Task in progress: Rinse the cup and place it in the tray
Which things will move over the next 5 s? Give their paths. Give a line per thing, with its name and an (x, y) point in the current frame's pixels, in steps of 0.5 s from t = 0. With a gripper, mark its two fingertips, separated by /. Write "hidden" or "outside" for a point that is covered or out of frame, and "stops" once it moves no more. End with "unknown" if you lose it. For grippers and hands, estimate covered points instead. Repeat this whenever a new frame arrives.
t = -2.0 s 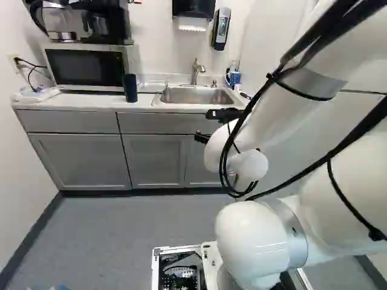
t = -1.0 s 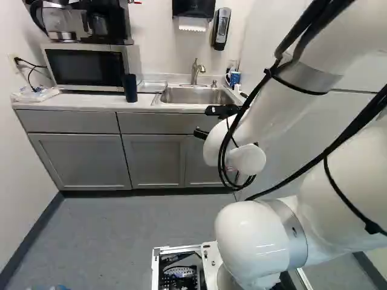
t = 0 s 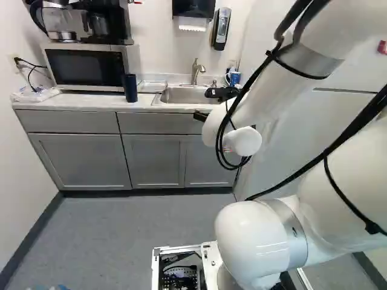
black gripper with orange tips: (197, 111)/(227, 112) (196, 102)/(226, 103) (194, 94)/(225, 95) (193, 87)/(224, 88) (192, 80)/(224, 81) (192, 74)/(223, 75) (192, 68)/(223, 69) (191, 66)/(223, 66) (191, 63)/(223, 63) (191, 58)/(223, 59) (191, 54)/(223, 54)

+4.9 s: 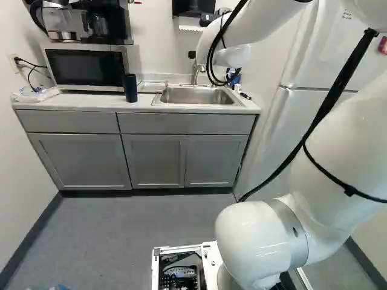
metal faucet lever: (195, 62) (195, 62) (195, 62) (195, 63) (198, 63) (207, 64) (216, 65) stops

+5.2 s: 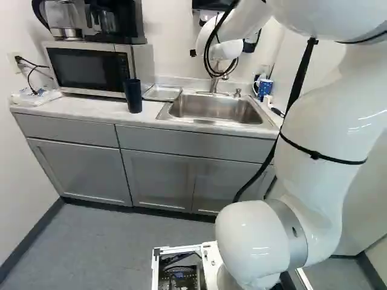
black gripper with orange tips: (193, 55)/(222, 55) (195, 59)/(223, 58) (197, 62)/(224, 61) (198, 63)/(225, 62) (197, 62)/(223, 62) (196, 61)/(222, 61) (197, 59)/(223, 59) (198, 57)/(224, 57) (201, 58)/(229, 58) (205, 62)/(234, 62) (210, 72)/(238, 71)

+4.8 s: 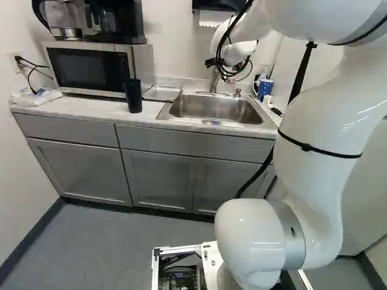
black gripper with orange tips: (208, 66)/(236, 66) (212, 80)/(241, 80) (214, 91)/(244, 90) (212, 94)/(241, 92) (207, 89)/(236, 87) (204, 82)/(233, 80) (202, 77)/(231, 76) (201, 72)/(229, 71) (198, 70)/(225, 68) (196, 67)/(222, 66) (194, 64)/(220, 63)

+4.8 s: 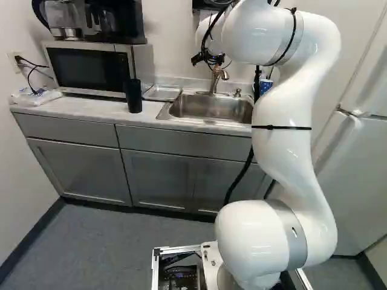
black gripper with orange tips: (194, 65)/(220, 64) (193, 63)/(219, 62) (192, 61)/(217, 61) (194, 61)/(220, 60) (197, 61)/(223, 60) (203, 63)/(230, 62) (207, 73)/(234, 72) (211, 83)/(238, 82) (212, 89)/(239, 89) (212, 92)/(239, 91) (209, 93)/(236, 92)

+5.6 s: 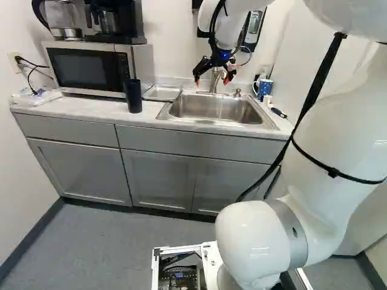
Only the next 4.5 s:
black gripper with orange tips: (198, 86)/(225, 85) (187, 85)/(215, 84) (176, 85)/(203, 83) (165, 85)/(193, 83) (154, 86)/(182, 84) (143, 91)/(171, 88) (136, 96)/(165, 92) (134, 97)/(163, 92) (131, 96)/(160, 91) (126, 97)/(155, 91)

